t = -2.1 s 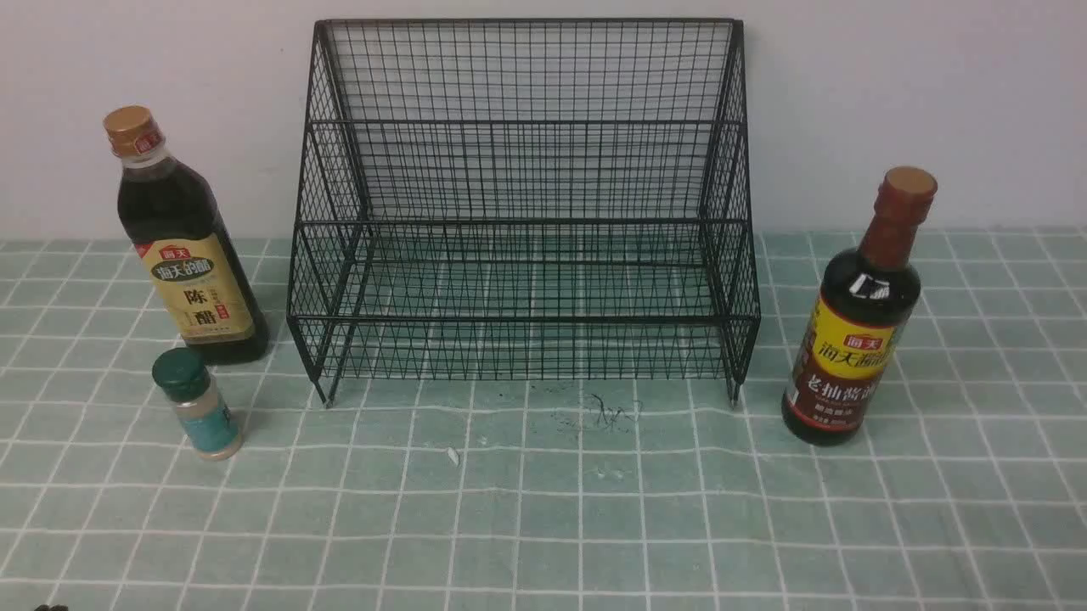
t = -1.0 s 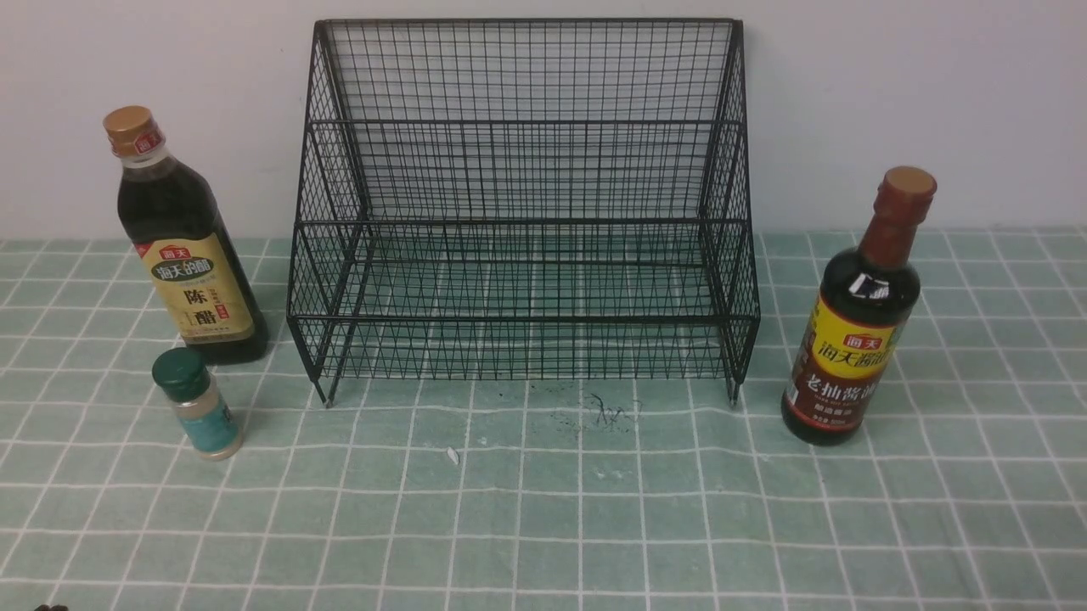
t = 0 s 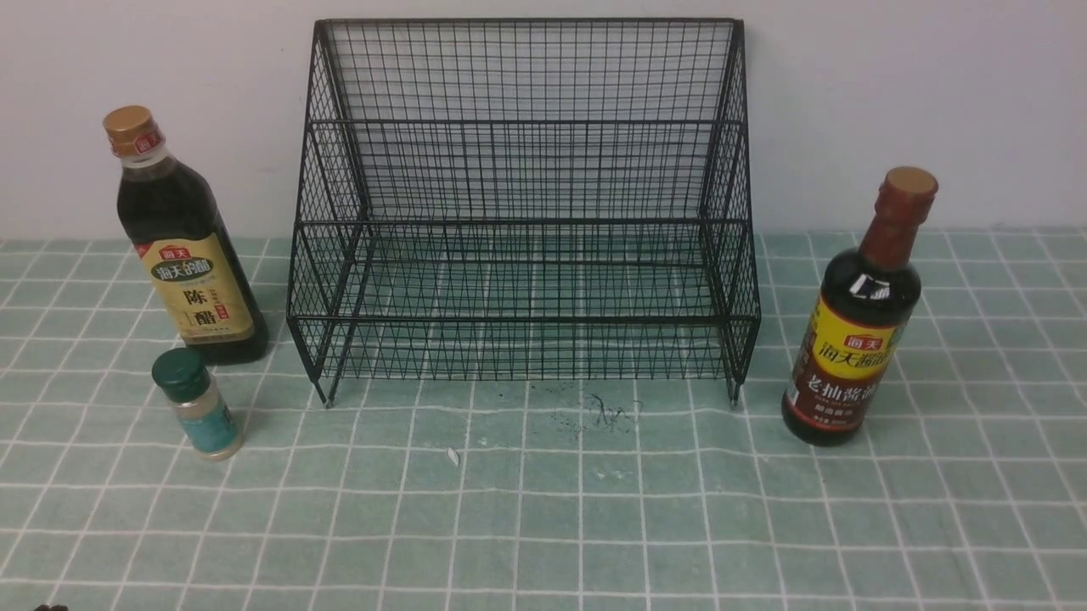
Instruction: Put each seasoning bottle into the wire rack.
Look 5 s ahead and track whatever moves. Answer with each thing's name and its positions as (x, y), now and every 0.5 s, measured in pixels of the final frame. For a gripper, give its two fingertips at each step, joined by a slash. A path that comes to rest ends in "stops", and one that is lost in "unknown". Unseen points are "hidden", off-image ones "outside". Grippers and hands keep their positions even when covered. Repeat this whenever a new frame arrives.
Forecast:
soy sauce bottle with red neck: (858, 316) (858, 316) (858, 316) (858, 316) (842, 264) (815, 178) (788, 92) (719, 88) (689, 146) (669, 180) (663, 180)
right gripper: outside outside outside (873, 222)/(907, 204) outside outside outside outside outside (659, 97)/(691, 81) outside

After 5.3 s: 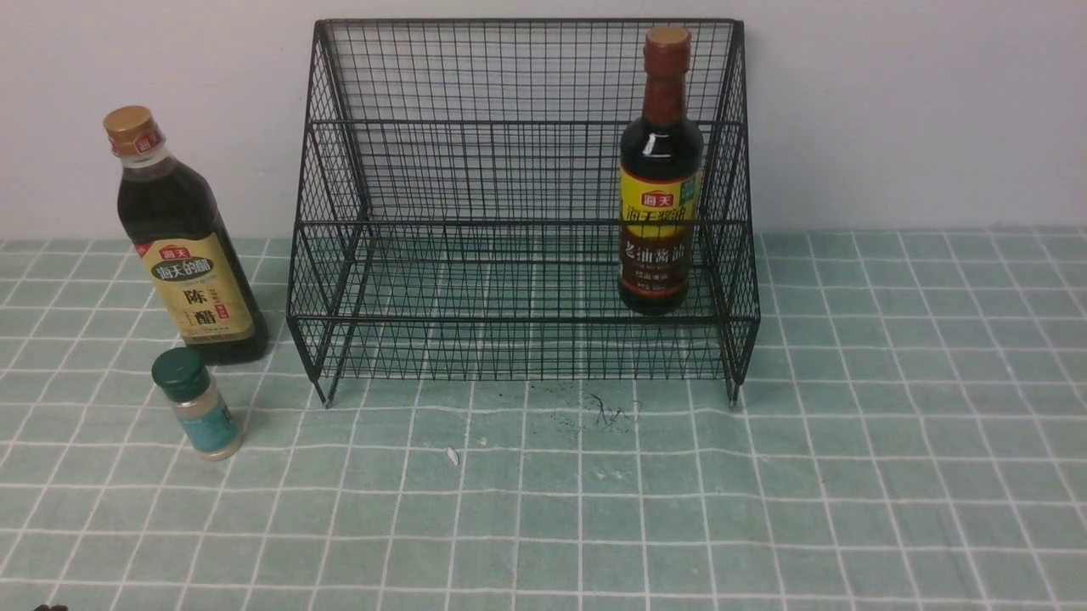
left gripper: outside outside outside outside outside outside outside outside outside (156, 361)/(188, 388) (152, 359)/(205, 370)

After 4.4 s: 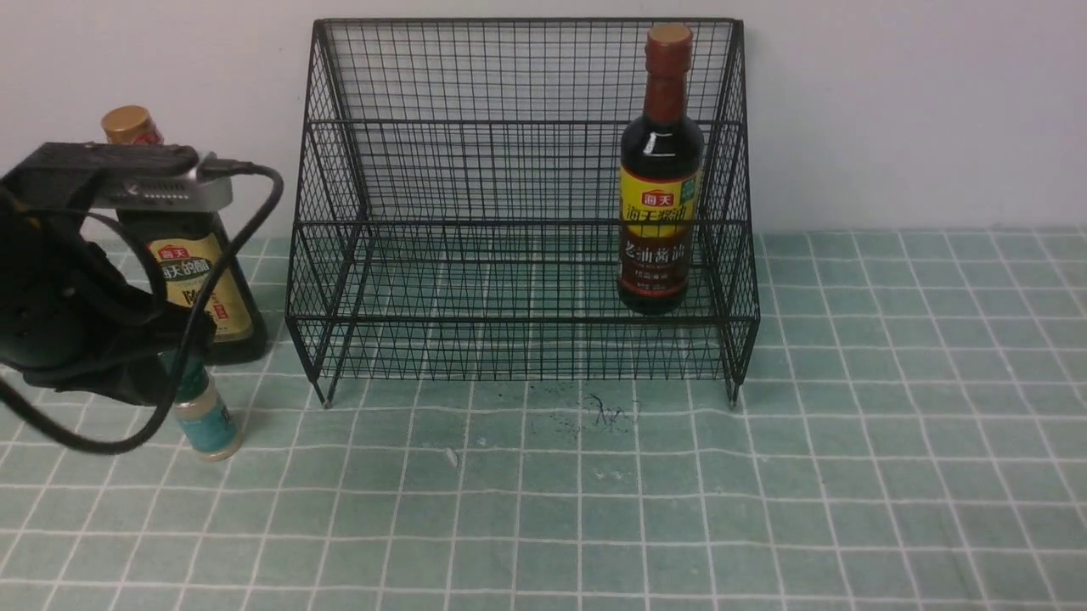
small shaker with green cap: (197, 404) (197, 404) (182, 422) (166, 441) (225, 401) (303, 347) (367, 303) (377, 300) stops
left gripper: (156, 363)/(183, 394) (155, 353)/(207, 365) (143, 384)/(196, 391) (131, 415)/(186, 417) (192, 379)/(245, 382) (270, 327)/(322, 331) (333, 277)/(387, 282) (333, 234)/(401, 239) outside outside (130, 104)/(179, 119)

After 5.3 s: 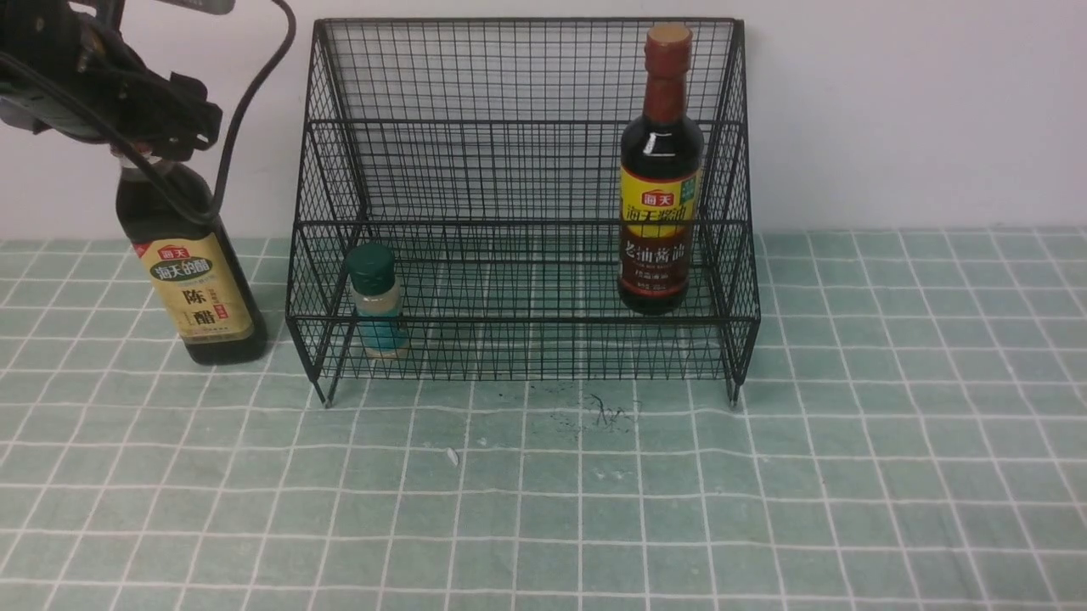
vinegar bottle with gold cap: (185, 246) (166, 235) (144, 149) (220, 39) (303, 91) (386, 142) (442, 177) (445, 180) (470, 180) stops
left gripper: (133, 141)/(183, 154) (115, 125)/(161, 133) (68, 87)/(115, 95) outside outside outside (412, 53)/(456, 60) (410, 56)/(455, 63) (427, 20)/(476, 31) outside outside

